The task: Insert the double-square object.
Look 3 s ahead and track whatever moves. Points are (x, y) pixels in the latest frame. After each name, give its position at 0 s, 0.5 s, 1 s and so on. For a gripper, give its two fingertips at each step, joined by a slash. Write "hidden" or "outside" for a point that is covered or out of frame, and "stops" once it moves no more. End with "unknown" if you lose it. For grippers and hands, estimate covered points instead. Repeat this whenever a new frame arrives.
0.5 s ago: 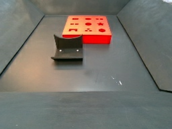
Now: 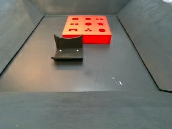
red double-square peg: hidden hidden hidden (73, 6) (74, 9) (74, 12) (74, 13)
robot gripper: outside outside outside (67, 2)/(78, 2) (68, 6)/(78, 6) (68, 9)/(78, 9) (68, 11)/(78, 11)

